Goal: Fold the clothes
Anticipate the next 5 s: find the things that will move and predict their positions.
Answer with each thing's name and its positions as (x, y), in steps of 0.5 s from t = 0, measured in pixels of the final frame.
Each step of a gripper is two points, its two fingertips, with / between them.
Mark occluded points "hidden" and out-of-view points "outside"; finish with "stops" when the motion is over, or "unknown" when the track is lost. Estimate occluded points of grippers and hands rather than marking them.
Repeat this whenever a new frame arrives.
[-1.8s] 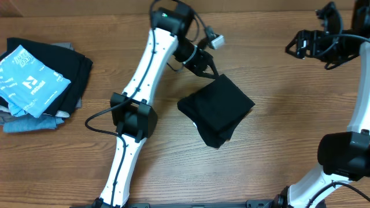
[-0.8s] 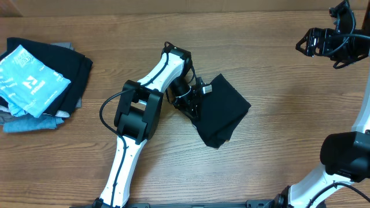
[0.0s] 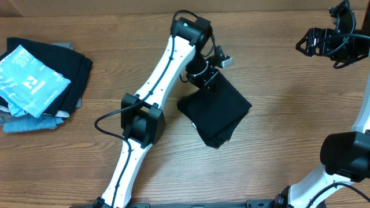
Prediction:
robot's left gripper: (216, 94)/(216, 94) (215, 125)/(215, 125) (214, 128)/(214, 128) (194, 93)/(194, 93) (192, 100)/(192, 100) (193, 107)/(193, 107) (194, 84)/(194, 84) (219, 82)/(219, 82) (223, 91)/(223, 91) (246, 97)/(246, 97) (246, 120)/(246, 120)

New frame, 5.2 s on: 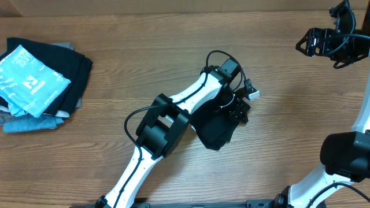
robot's left gripper: (247, 120)/(247, 120) (238, 113)/(238, 113) (226, 147)/(226, 147) (225, 152)/(225, 152) (233, 96)/(233, 96) (214, 83)/(214, 83) (191, 57)/(212, 59) (178, 84)/(197, 95) (192, 93)/(207, 105) (196, 95)/(210, 108) (195, 94)/(209, 108)

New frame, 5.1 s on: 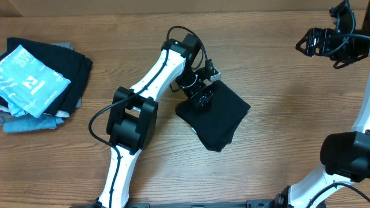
folded black garment: (214, 114) (214, 114) (214, 114) (214, 114) (215, 116) (210, 111) (192, 91) (173, 71) (123, 63) (50, 63) (32, 67)
robot's left gripper: (196, 93)/(209, 107) (195, 96)/(209, 110) (195, 96)/(209, 109) (195, 96)/(209, 109) (201, 102)/(211, 112) (206, 110)/(207, 111) (209, 92)/(210, 92) (175, 68)/(176, 68) (107, 45)/(108, 45) (32, 61)/(33, 61) (2, 75)/(5, 72)

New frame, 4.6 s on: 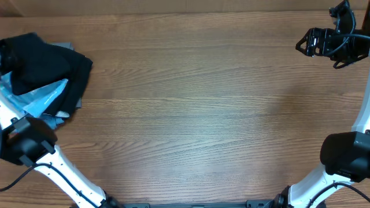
folded black garment: (36, 62) (32, 68) (27, 75) (27, 75) (27, 75) (27, 75) (28, 75) (28, 76) (27, 77) stops
robot's left gripper: (21, 65)/(22, 64) outside/(10, 70) (3, 68)/(4, 66) (26, 72)/(26, 72) (10, 47)/(10, 47) (54, 61)/(54, 61) (64, 79)/(64, 79) (14, 52)/(15, 52) (0, 72)/(0, 71) outside outside

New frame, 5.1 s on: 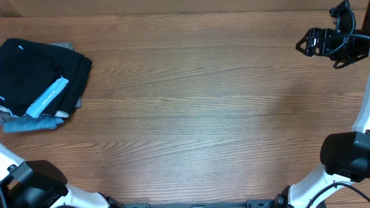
robot's left gripper: outside outside outside outside outside outside outside outside outside outside outside/(23, 64)
robot's right gripper: (297, 48)/(323, 53) (296, 48)/(323, 53) (296, 48)/(323, 53) (267, 48)/(294, 47) (232, 92)/(264, 59) (242, 137)/(273, 112) (244, 127)/(275, 110) (249, 125)/(278, 114) stops

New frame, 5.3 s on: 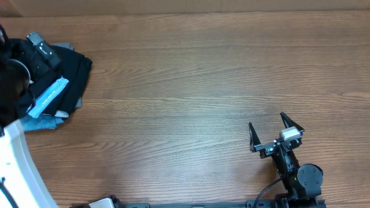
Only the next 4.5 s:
robot's left gripper: (14, 77)/(46, 49) (44, 151)/(75, 125) (54, 130)/(79, 110) (67, 126)/(97, 113) (72, 132)/(100, 119) (70, 132)/(101, 121) stops

